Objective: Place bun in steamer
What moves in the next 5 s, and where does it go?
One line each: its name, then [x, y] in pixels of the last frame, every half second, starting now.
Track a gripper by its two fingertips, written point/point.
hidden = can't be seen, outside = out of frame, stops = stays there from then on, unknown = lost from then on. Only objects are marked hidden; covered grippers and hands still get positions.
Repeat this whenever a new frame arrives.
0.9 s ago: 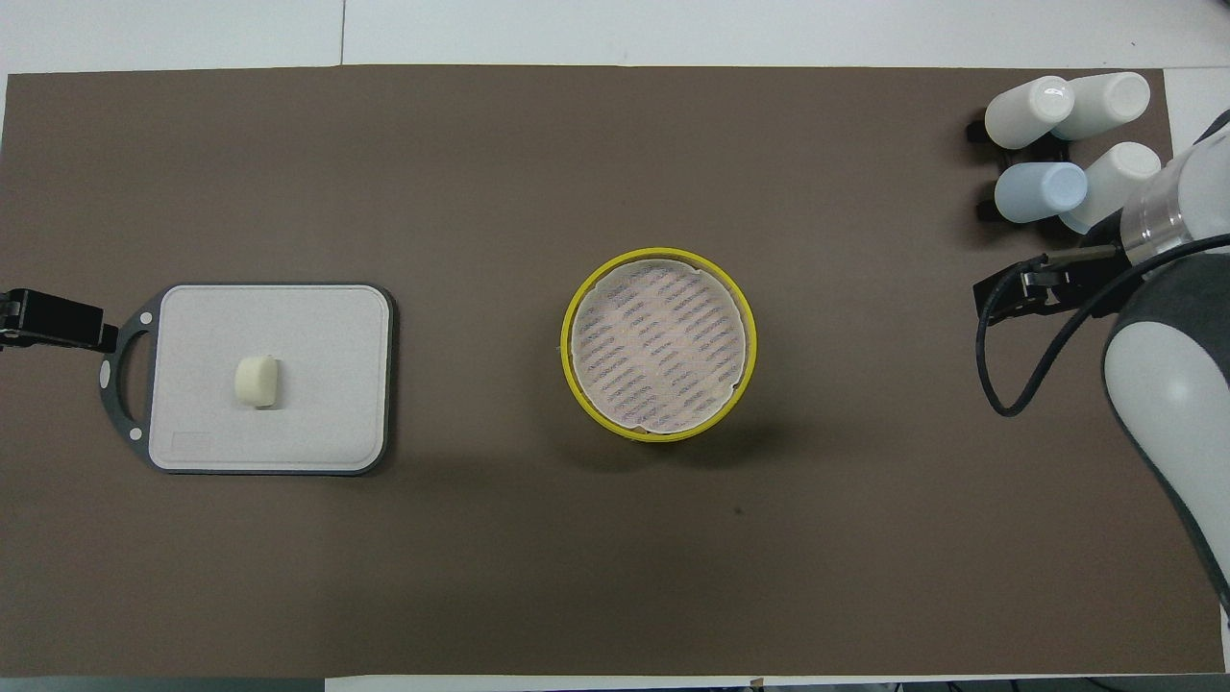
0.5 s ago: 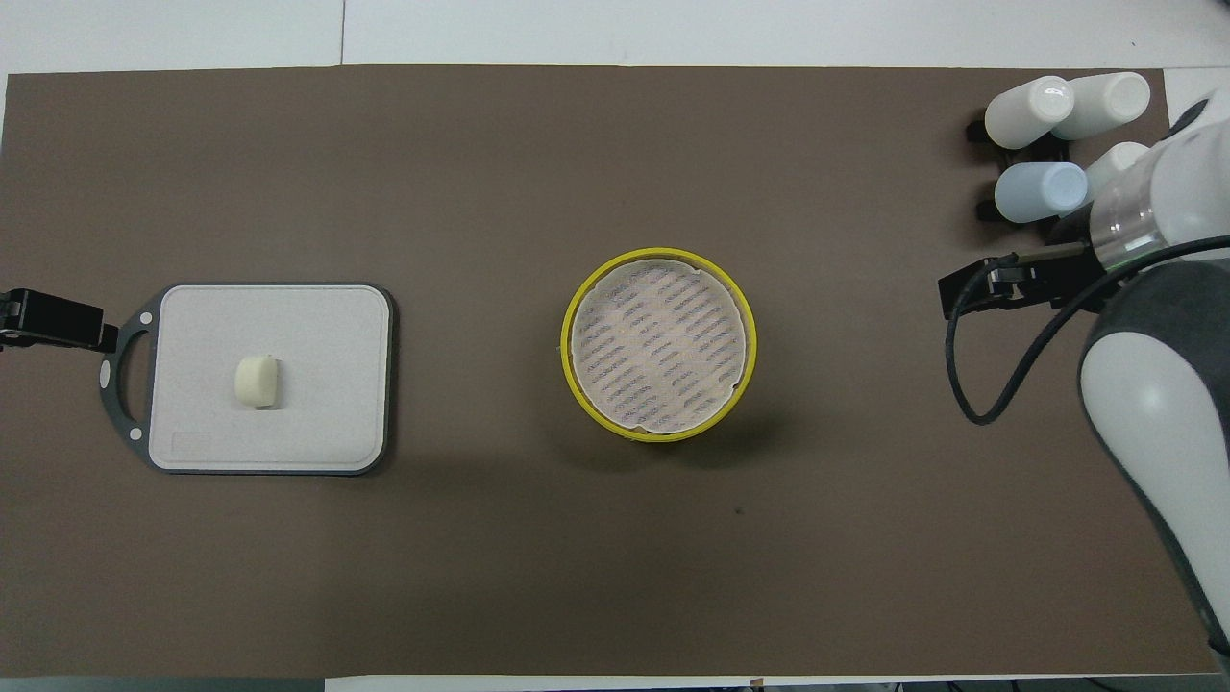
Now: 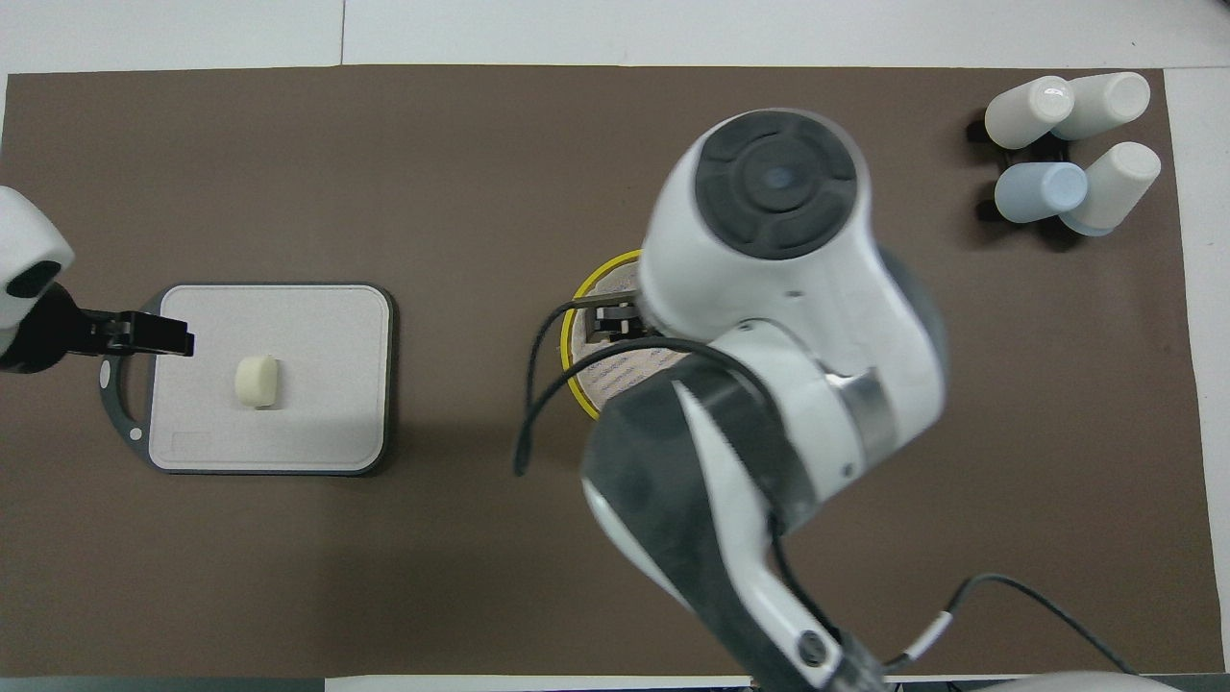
pale bun: [258, 381] [258, 381] [258, 381] [246, 369] [156, 327] [276, 299] hidden hidden hidden [630, 363] [630, 363]
yellow-rimmed steamer lid: [659, 344] [659, 344] [659, 344] [659, 343] [724, 309] [955, 266] [1003, 261] [1001, 263] [997, 263] hidden [724, 315]
robot's left gripper: [187, 343]/[99, 344] [285, 379]/[216, 379] [294, 382]/[232, 382] [270, 382]/[258, 382] [161, 331]/[149, 330] [243, 304]/[230, 305] [604, 339]/[591, 342] [646, 362]/[625, 366] [667, 350]/[601, 367] [443, 302]/[357, 320] [109, 322]/[8, 327]
robot's right gripper: [704, 328]/[613, 335] [592, 344]/[515, 349] [599, 350]/[525, 355] [587, 359]/[551, 362] [608, 336]/[602, 337] [901, 292]/[894, 295] [936, 303]/[930, 306] [933, 305]/[927, 308] [914, 299]/[908, 302] [669, 327]/[662, 328] [602, 343]/[595, 344]

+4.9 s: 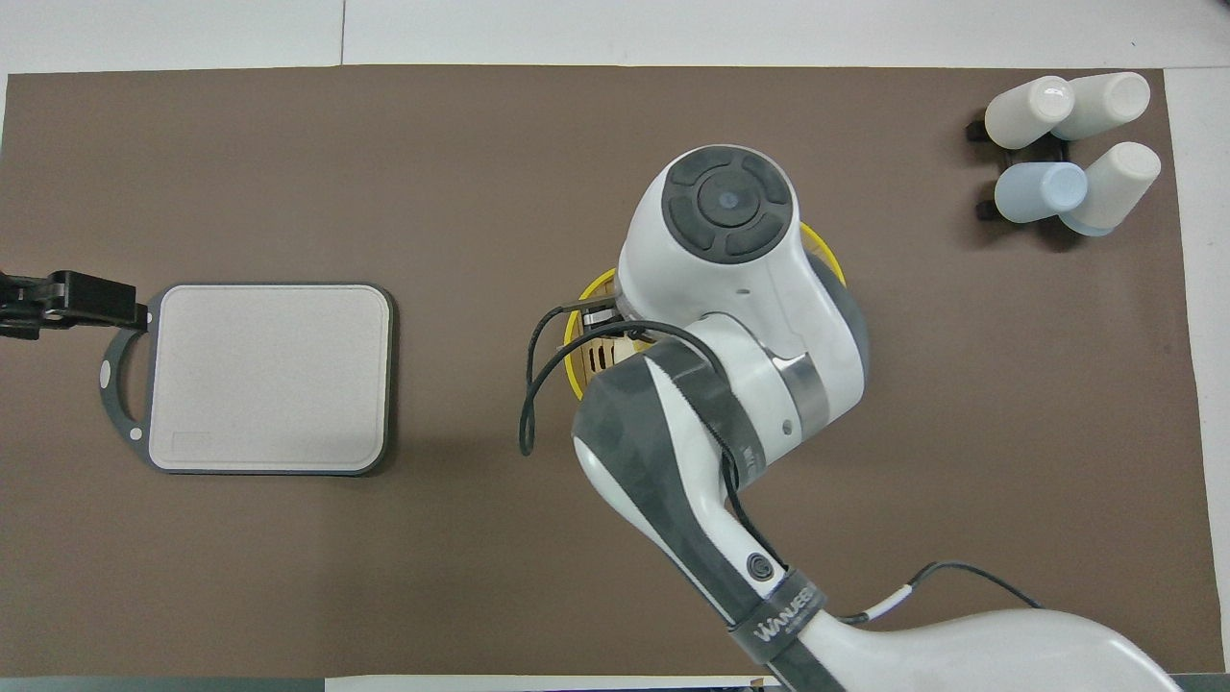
yellow-rimmed steamer lid: [742, 309] [674, 332] [659, 341] stops
robot's left gripper: [133, 316]/[32, 326] [112, 329]/[10, 329] [101, 337]/outside stops
robot's right gripper: [643, 329]/[636, 330] [562, 355]/[556, 355] [569, 356]/[563, 356] [574, 357]/[568, 358] [573, 356]/[567, 356] [581, 338]/[554, 340] [649, 304]/[571, 307] [914, 324]/[818, 337] [1016, 329]/[924, 352] [1049, 312]/[954, 334] [1065, 311]/[968, 333]

